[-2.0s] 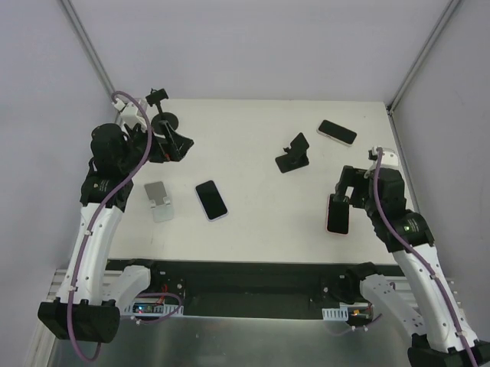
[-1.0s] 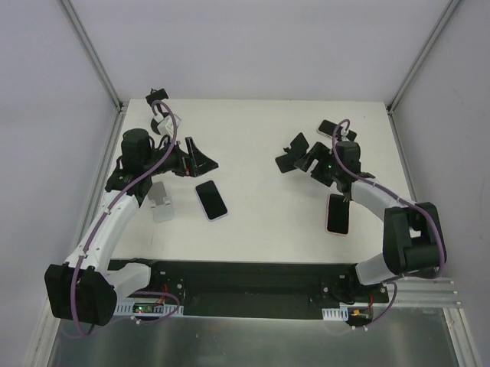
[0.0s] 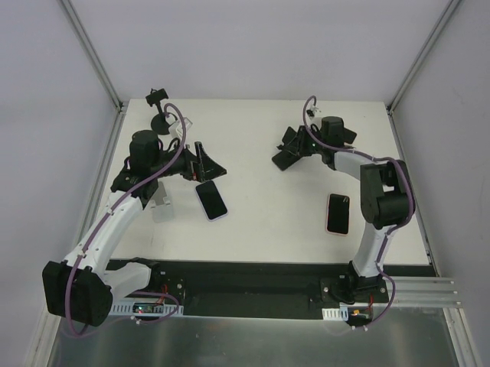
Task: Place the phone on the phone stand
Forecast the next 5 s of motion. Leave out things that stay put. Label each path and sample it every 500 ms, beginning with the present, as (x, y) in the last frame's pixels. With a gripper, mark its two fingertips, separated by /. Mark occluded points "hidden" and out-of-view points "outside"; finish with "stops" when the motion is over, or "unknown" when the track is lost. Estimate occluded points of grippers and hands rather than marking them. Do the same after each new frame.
black folding phone stand: (289, 150) (269, 170) (256, 202) (260, 208) (260, 208) (260, 208) (260, 208) (263, 212) (267, 223) (281, 232) (283, 232)
robot's right gripper: (286, 147)/(289, 147) (270, 168)/(271, 167) (263, 205)/(264, 204) (264, 208)/(284, 201) (251, 193)/(276, 199) (252, 184)/(277, 191) (255, 190)/(274, 192) (253, 192)/(273, 190) (257, 223)/(265, 206) (271, 231)/(281, 213) (277, 229)/(294, 209)

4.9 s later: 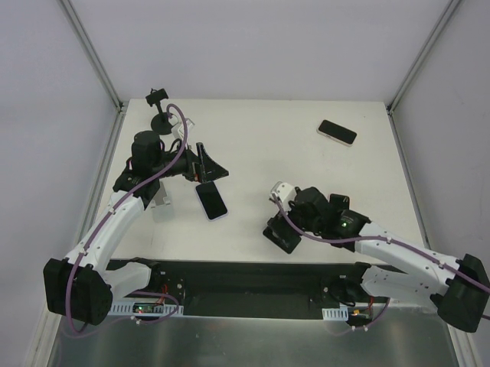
phone in pink case: (338, 214) (338, 214) (338, 214) (335, 210) (322, 196) (296, 207) (282, 218) stops
robot's right gripper: (274, 232)/(290, 211) (328, 178)/(355, 186) (325, 211)/(350, 217) (330, 214)/(347, 216) (316, 201)/(334, 198) (280, 219)/(293, 203) (276, 226)/(288, 211) (274, 226)/(287, 211) (274, 226)/(287, 211) (273, 226)/(287, 211) (272, 225)/(291, 205)

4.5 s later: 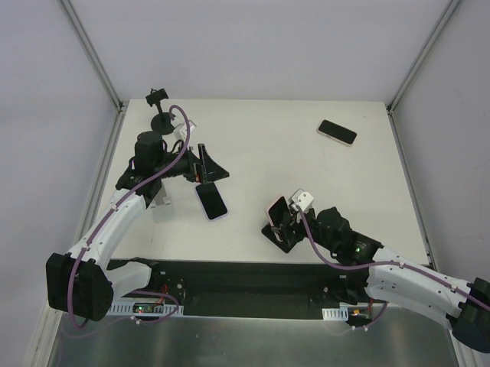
silver folding phone stand: (158, 201) (158, 201) (158, 201) (158, 201) (158, 201) (158, 201) (187, 190) (224, 175) (242, 172) (271, 166) (311, 167)
robot's left gripper: (216, 169)/(229, 172) (213, 168)/(228, 170) (147, 175)/(176, 165) (134, 191)/(162, 179) (143, 192)/(171, 186) (149, 191)/(167, 188) (152, 162)/(171, 155) (211, 165)/(222, 153) (226, 171)/(238, 159) (231, 168)/(249, 152) (217, 154)/(239, 157)
robot's right gripper: (273, 226)/(287, 211) (272, 224)/(291, 205) (281, 210)/(303, 190) (281, 214)/(303, 195) (282, 216)/(303, 196) (283, 214)/(305, 196) (274, 196)/(297, 178) (243, 191)/(262, 179) (252, 187)/(260, 185) (282, 173)/(282, 173) (327, 185)/(328, 186)

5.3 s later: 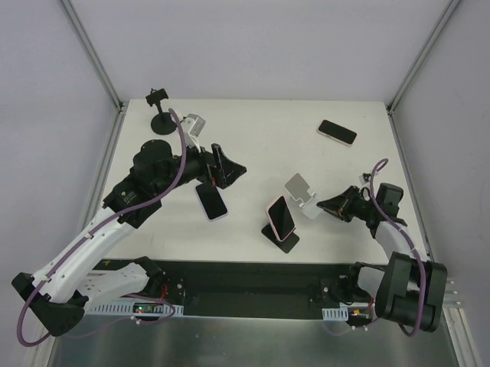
silver folding phone stand: (304, 196) (303, 199) (303, 203) stops
robot's left gripper: (224, 158)/(246, 167) (224, 162)/(246, 174) (224, 162)/(246, 175) (225, 163)/(246, 176) (225, 164)/(246, 177) (224, 164)/(245, 177) (221, 166)/(243, 178) (185, 187)/(212, 178) (191, 199)/(215, 186) (195, 203)/(216, 190) (195, 203)/(216, 190)
robot's right gripper: (318, 203)/(319, 203) (316, 210)/(316, 210) (315, 209)/(316, 211) (315, 211)/(321, 217) (326, 213)/(329, 216) (318, 223)/(319, 224) (319, 214)/(327, 220) (327, 190)/(343, 197) (325, 192)/(341, 199) stops

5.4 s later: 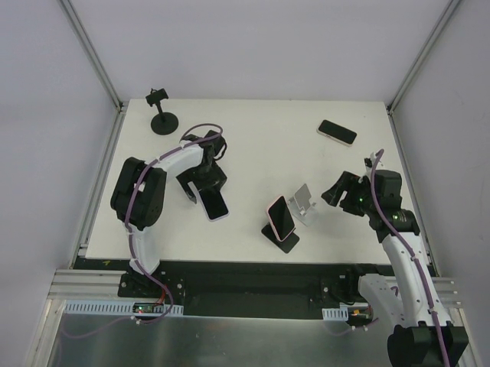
phone in lavender case: (211, 200) (214, 200) (213, 201) (220, 189) (229, 175) (241, 181) (252, 192) (254, 197) (248, 191) (243, 188) (242, 188)
robot's left gripper: (195, 202)/(218, 190) (200, 204)/(223, 192) (203, 204)/(222, 194) (204, 194)/(220, 185) (218, 169)/(232, 158) (233, 176)/(248, 166) (228, 166)/(243, 169) (244, 181)/(244, 183) (235, 171)/(236, 172) stops
robot's right gripper: (323, 195)/(340, 201) (323, 197)/(340, 203) (321, 198)/(341, 205) (297, 199)/(318, 194) (242, 200)/(263, 187) (243, 187)/(244, 186) (260, 198)/(261, 197) (264, 210)/(264, 208) (245, 205)/(265, 180) (224, 195)/(247, 170) (226, 190)/(245, 170)

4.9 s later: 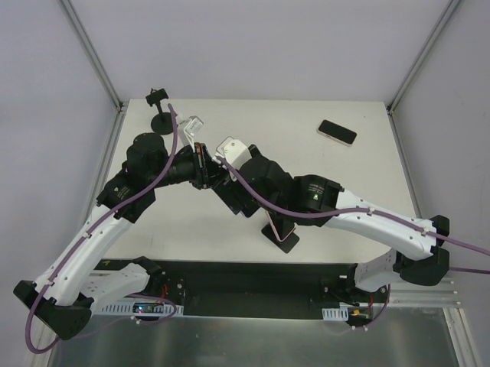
phone in lavender case: (242, 188) (277, 186) (317, 184) (311, 196) (306, 195) (305, 194) stops
robot's left gripper: (233, 174)/(235, 175) (231, 170)/(241, 173) (205, 156)/(222, 166) (212, 161)/(231, 166) (212, 162)/(231, 167) (214, 163)/(232, 169) (214, 163)/(233, 169) (214, 163)/(233, 169) (215, 163)/(233, 169) (179, 161)/(199, 146) (153, 143)/(156, 117)
robot's right gripper: (225, 192)/(246, 169) (229, 189)/(245, 172) (304, 182)/(325, 169) (298, 192)/(316, 179) (294, 194)/(309, 181) (292, 193)/(307, 180) (293, 192)/(308, 178) (292, 191)/(306, 178) (293, 188)/(315, 173) (326, 179)/(353, 181) (316, 190)/(341, 191)

